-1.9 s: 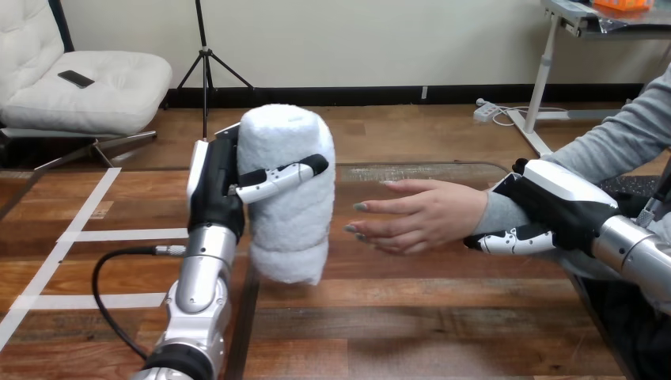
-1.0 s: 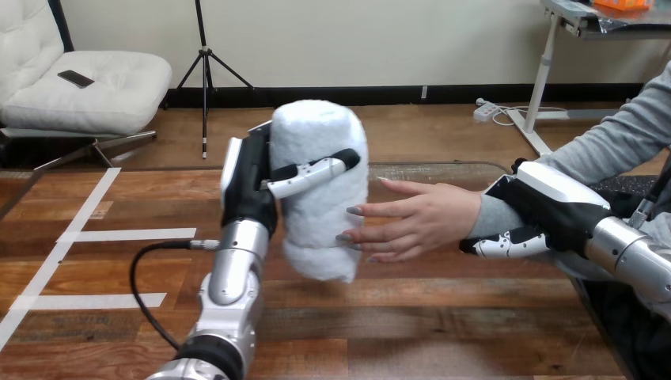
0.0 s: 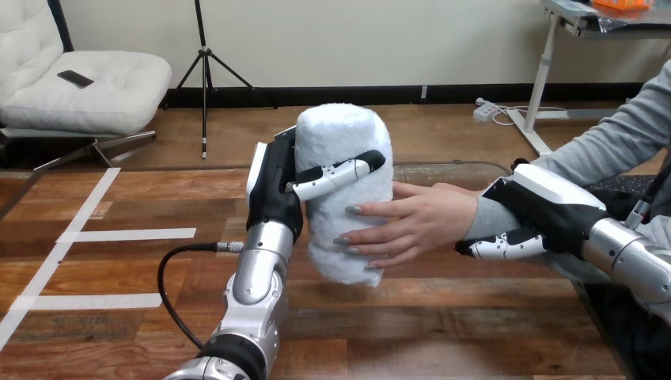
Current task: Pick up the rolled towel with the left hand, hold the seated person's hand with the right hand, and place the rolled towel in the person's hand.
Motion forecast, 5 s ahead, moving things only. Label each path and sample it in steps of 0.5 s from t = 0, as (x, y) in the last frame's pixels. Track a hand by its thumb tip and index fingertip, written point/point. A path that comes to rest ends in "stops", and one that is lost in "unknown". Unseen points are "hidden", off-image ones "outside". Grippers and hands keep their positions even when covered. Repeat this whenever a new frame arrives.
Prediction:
human hand on the left: (381, 183)/(347, 209) (382, 188)/(345, 213) (382, 191)/(342, 215) stops

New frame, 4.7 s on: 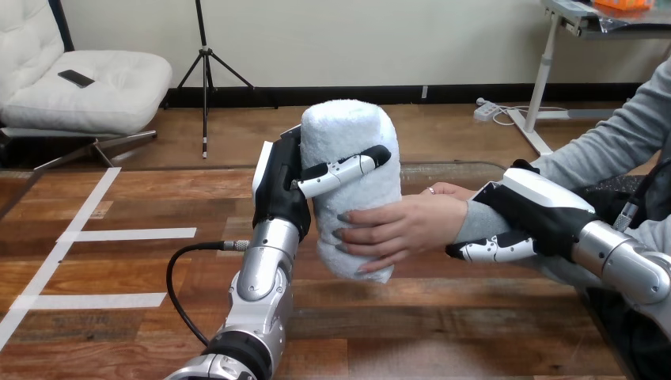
rolled white towel: (351, 190) (352, 190) (353, 191) (354, 193) (360, 195) (364, 193) (367, 188) (372, 181) (373, 174) (371, 174) (369, 180)
left robot hand: (389, 154)/(346, 118) (389, 155)/(347, 118) (390, 155)/(348, 119) (391, 157)/(350, 122) (396, 156)/(356, 126) (389, 139)/(357, 120) (373, 119)/(357, 108) (359, 103)/(359, 94) (348, 91)/(356, 82) (329, 98)/(341, 79) (297, 120)/(315, 90)
right robot hand: (447, 251)/(464, 213) (447, 251)/(464, 213) (447, 251)/(464, 213) (447, 252)/(465, 214) (448, 254)/(466, 215) (449, 254)/(467, 215) (447, 251)/(464, 211) (444, 246)/(459, 205) (441, 239)/(453, 199) (443, 220)/(448, 188) (449, 197)/(446, 171)
human hand on the left: (384, 195)/(339, 216) (385, 196)/(339, 217) (385, 196)/(339, 217) (387, 198)/(341, 219) (390, 198)/(344, 217) (392, 196)/(346, 213) (396, 192)/(349, 208) (400, 187)/(354, 202) (402, 182)/(355, 198) (400, 182)/(353, 200) (398, 187)/(353, 207)

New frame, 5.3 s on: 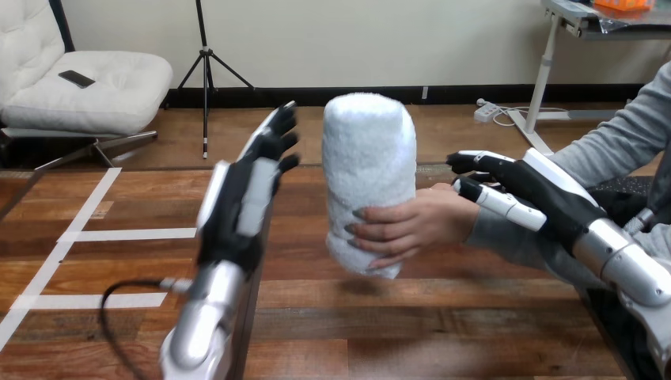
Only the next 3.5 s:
rolled white towel: (369, 185) (368, 193) (371, 199) (374, 204) (378, 205) (383, 206) (391, 210) (399, 215)
left robot hand: (272, 141)/(292, 104) (237, 173)/(260, 129) (212, 192)/(239, 142) (191, 211)/(221, 155) (186, 226)/(216, 167) (180, 240)/(211, 180) (196, 230)/(233, 168) (195, 228)/(235, 163)
right robot hand: (455, 184)/(448, 158) (461, 181)/(451, 156) (462, 181)/(440, 144) (467, 183)/(432, 134) (493, 190)/(433, 129) (518, 197)/(433, 125) (521, 202)/(420, 127) (522, 200)/(415, 121)
human hand on the left: (398, 191)/(353, 213) (397, 199)/(352, 223) (400, 205)/(356, 228) (403, 209)/(359, 233) (407, 211)/(363, 234) (411, 212)/(366, 235) (418, 216)/(373, 239) (426, 220)/(380, 244)

